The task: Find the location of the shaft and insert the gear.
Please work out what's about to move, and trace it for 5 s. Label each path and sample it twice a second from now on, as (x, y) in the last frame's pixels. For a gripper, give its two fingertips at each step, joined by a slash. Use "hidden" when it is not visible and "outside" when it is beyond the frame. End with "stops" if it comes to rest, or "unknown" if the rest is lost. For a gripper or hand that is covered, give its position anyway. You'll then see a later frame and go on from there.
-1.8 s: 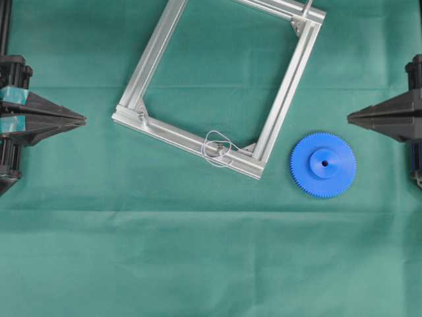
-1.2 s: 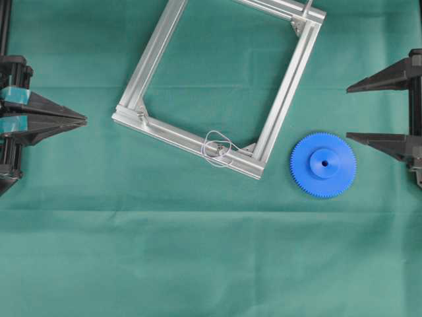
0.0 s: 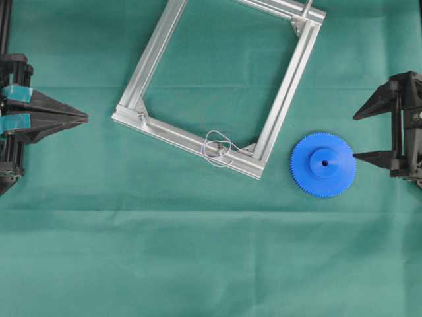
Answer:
blue plastic gear: (323, 164) (323, 164) (323, 164) (323, 164) (323, 165) (321, 165) (319, 165) (318, 164) (321, 158) (320, 153) (298, 149)
robot's right gripper: (342, 157)/(349, 111) (334, 169)/(340, 125) (321, 175)/(326, 133) (315, 181)/(320, 140) (315, 182)/(321, 142) (315, 181)/(320, 142) (313, 177)/(317, 147) (313, 177)/(318, 147) (314, 174)/(319, 142) (314, 166)/(320, 131) (298, 162)/(304, 127)

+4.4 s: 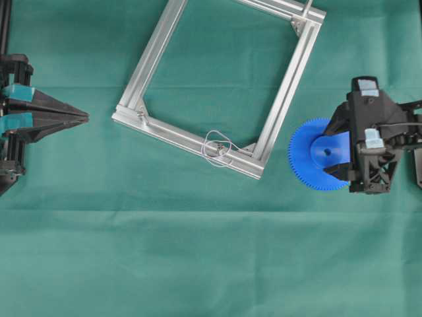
blue plastic gear: (324, 154) (302, 150) (274, 144) (239, 134) (235, 137) (226, 138) (217, 139) (212, 140) (219, 140) (227, 140) (232, 140)
robot's right gripper: (314, 166)/(319, 132) (305, 164)/(310, 129) (257, 157)/(263, 122) (226, 143)/(234, 108) (222, 146)/(230, 112) (217, 146)/(225, 112) (201, 147)/(208, 113) (197, 148)/(204, 114) (202, 183)/(206, 149) (215, 164)/(220, 130) (219, 149)/(226, 115)

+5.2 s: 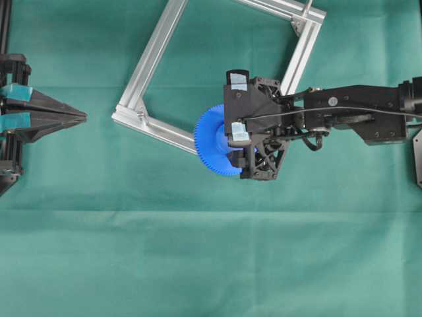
blue plastic gear: (229, 139) (220, 139) (219, 153) (220, 150) (220, 147) (222, 146) (223, 148) (224, 149) stops
robot's right gripper: (216, 148)/(224, 115) (207, 150)/(214, 116) (208, 163)/(214, 129) (210, 154)/(217, 121) (214, 152)/(221, 119) (214, 155)/(221, 121) (216, 155)/(223, 122) (216, 156)/(223, 123) (214, 157)/(221, 125) (212, 161)/(221, 122) (212, 159)/(221, 118)

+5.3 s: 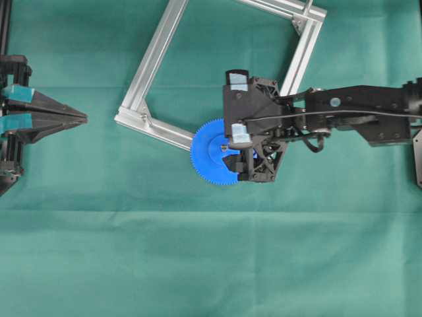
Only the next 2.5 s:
robot's right gripper: (212, 154)/(221, 111) (226, 153)/(235, 109) (253, 154)/(262, 110) (271, 155)/(279, 111) (279, 157)/(287, 113) (281, 158)/(289, 115)

